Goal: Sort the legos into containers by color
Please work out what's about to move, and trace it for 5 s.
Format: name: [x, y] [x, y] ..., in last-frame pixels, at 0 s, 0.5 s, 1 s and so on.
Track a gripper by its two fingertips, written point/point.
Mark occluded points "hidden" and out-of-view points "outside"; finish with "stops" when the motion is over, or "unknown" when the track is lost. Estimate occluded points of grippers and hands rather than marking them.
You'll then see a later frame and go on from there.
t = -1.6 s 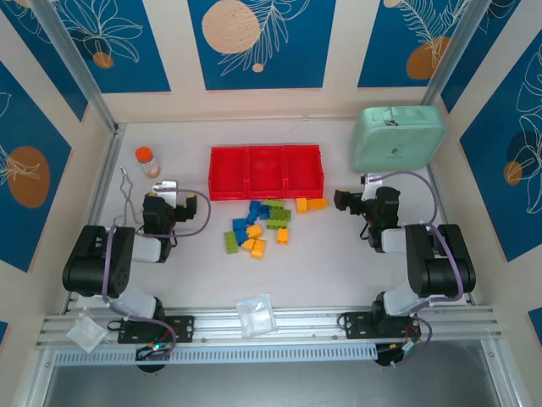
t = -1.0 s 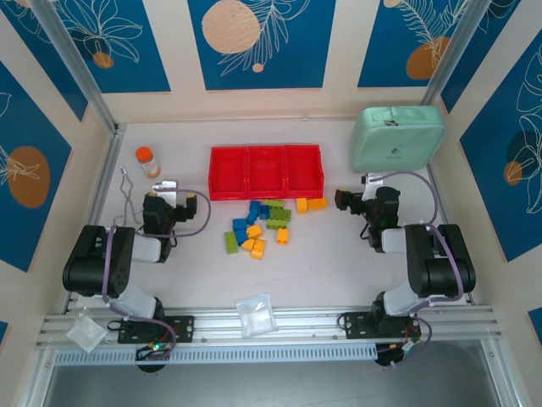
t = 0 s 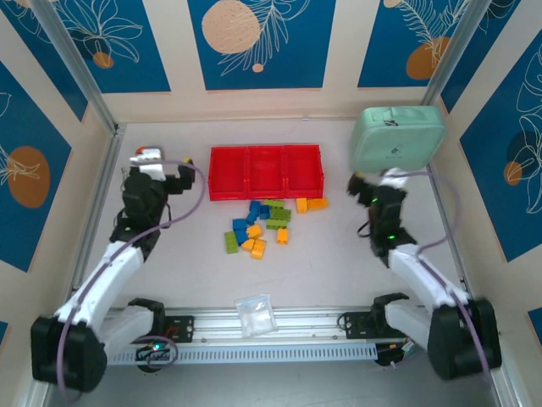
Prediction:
small orange lego brick: [302, 205] [302, 205] [302, 205] [302, 205] [302, 205] [300, 205] [299, 204] [298, 199] [298, 183] [298, 166] [298, 167]
robot's left gripper: [152, 162]/[185, 160] [155, 209]/[187, 207] [165, 225]/[194, 225] [168, 225]/[197, 226] stops
robot's right gripper: [362, 176]/[392, 186] [352, 169]/[374, 182] [307, 205]/[331, 210] [293, 203]/[314, 204] [294, 207]/[312, 205] [295, 204]/[309, 203] [296, 203]/[304, 202] [296, 203]/[304, 201] [297, 187]/[304, 185] [298, 152]/[305, 151] [296, 158]/[304, 157]

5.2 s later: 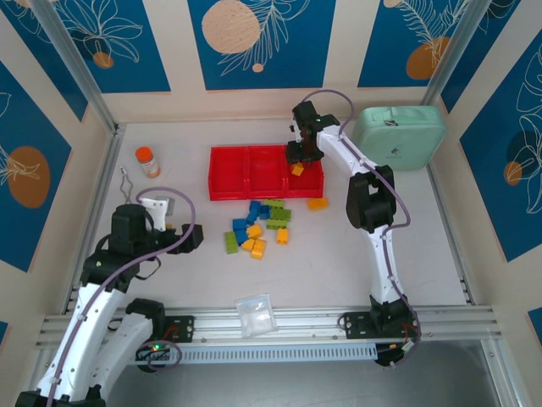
long orange lego brick: [318, 203] [318, 203] [318, 203] [318, 203] [318, 203] [318, 204] [318, 208] [322, 215] [327, 218] [317, 201] [307, 188]
robot's right gripper: [293, 161]/[307, 159] [291, 166]/[316, 162] [307, 198]/[336, 197] [305, 204]/[331, 203] [304, 204]/[328, 202] [308, 205]/[327, 203] [310, 208]/[327, 206] [313, 215]/[330, 215] [320, 219]/[338, 219] [308, 204]/[327, 201] [297, 180]/[314, 181]

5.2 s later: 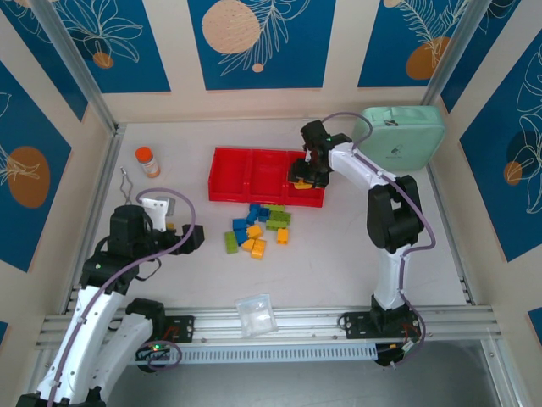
small orange lego brick: [282, 236] [282, 236] [282, 236] [282, 236] [282, 236] [282, 236] [282, 237] [283, 238] [284, 232] [303, 183] [304, 170]
robot's right gripper: [295, 182]/[312, 185] [291, 179]/[311, 186] [289, 178]/[314, 188] [289, 172]/[316, 181] [283, 181]/[311, 187] [274, 224]/[300, 225] [278, 238]/[298, 237] [279, 238]/[289, 237] [279, 234]/[288, 233] [305, 183]/[313, 184] [302, 168]/[309, 169]

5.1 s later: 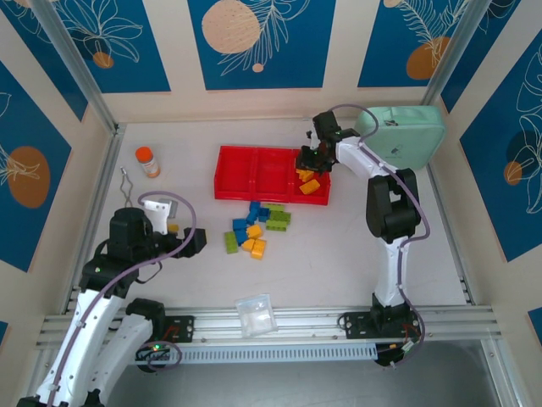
small orange lego brick: [303, 170] [302, 173] [301, 185] hidden hidden hidden hidden hidden hidden hidden hidden
robot's right gripper: [300, 167]/[307, 169] [295, 166]/[311, 168] [294, 167]/[311, 168] [284, 183]/[313, 183] [277, 219]/[299, 206] [274, 229]/[289, 215] [275, 230]/[283, 221] [275, 231]/[283, 224] [272, 225]/[280, 217] [276, 231]/[284, 223] [275, 237]/[284, 227]

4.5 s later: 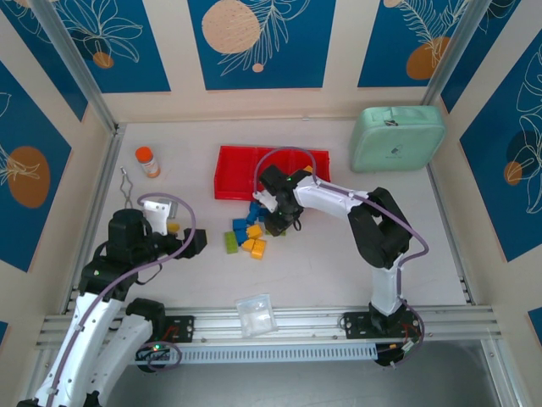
long orange lego brick: hidden hidden [313, 187] [313, 187] hidden hidden hidden [313, 187] [315, 184] [316, 179] [313, 176]
long green lego brick: [275, 231] hidden hidden hidden hidden hidden hidden [269, 174] [269, 178] stops
robot's right gripper: [276, 231]/[284, 223] [275, 236]/[284, 227] [278, 242]/[288, 229] [278, 240]/[287, 230] [280, 234]/[285, 229] [275, 190]/[281, 189] [266, 170]/[272, 170] [267, 178]/[274, 178] [263, 177]/[279, 178] [265, 173]/[281, 173] [265, 174]/[280, 174]

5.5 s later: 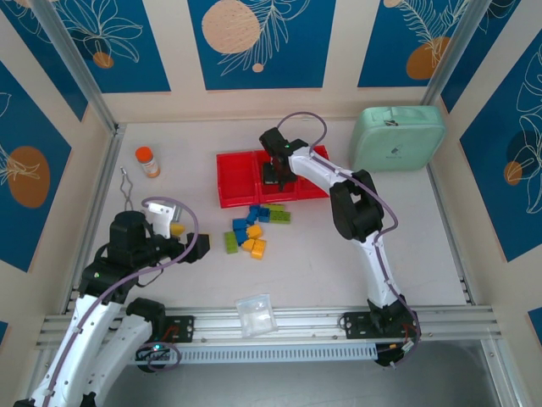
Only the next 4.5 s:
robot's right gripper: [276, 181]/[276, 181] [270, 173]/[270, 173] [279, 176]/[282, 175] [284, 206]/[288, 205] [269, 195]/[273, 195] [275, 206]/[286, 205] [277, 237]/[288, 222] [281, 228]/[292, 209] [280, 227]/[289, 210] [289, 233]/[293, 225]

